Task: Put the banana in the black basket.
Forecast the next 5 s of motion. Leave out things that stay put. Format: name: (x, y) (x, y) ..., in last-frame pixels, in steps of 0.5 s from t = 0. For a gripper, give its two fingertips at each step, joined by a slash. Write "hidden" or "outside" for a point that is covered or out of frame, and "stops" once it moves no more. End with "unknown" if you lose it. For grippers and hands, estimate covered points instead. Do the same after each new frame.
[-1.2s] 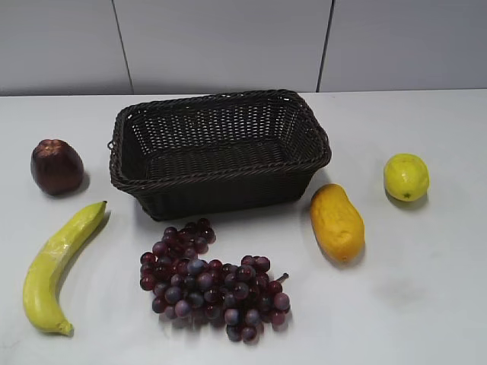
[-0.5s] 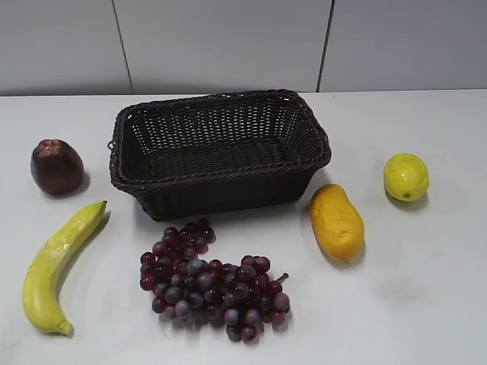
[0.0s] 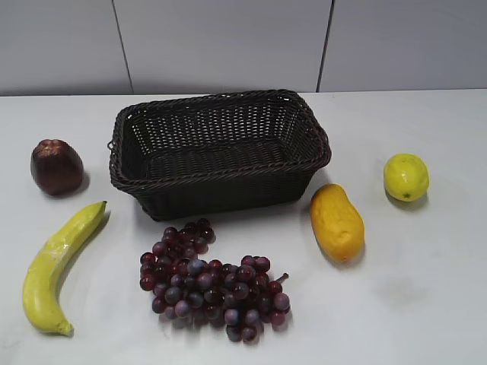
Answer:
yellow banana: (53, 265) (53, 265) (53, 265) (53, 265) (53, 265) (53, 265) (55, 266) (44, 272) (58, 216) (100, 110) (143, 57)
robot's left gripper: outside outside outside outside/(10, 231) (8, 250)/(50, 263) (29, 263)/(68, 276) (40, 263)/(72, 274) (40, 275)/(66, 284) outside/(25, 251) (45, 33)/(78, 31) (143, 68)/(170, 63)

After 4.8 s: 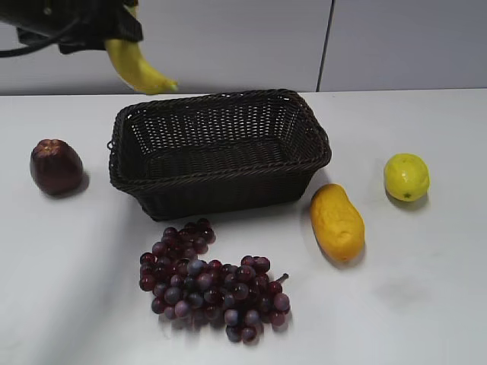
yellow banana: (128, 38) (174, 98) (187, 139) stops
robot's left gripper: (112, 40)/(141, 34) (164, 111)/(192, 108) (156, 110)/(198, 105) (91, 60)/(139, 65) outside outside outside stops

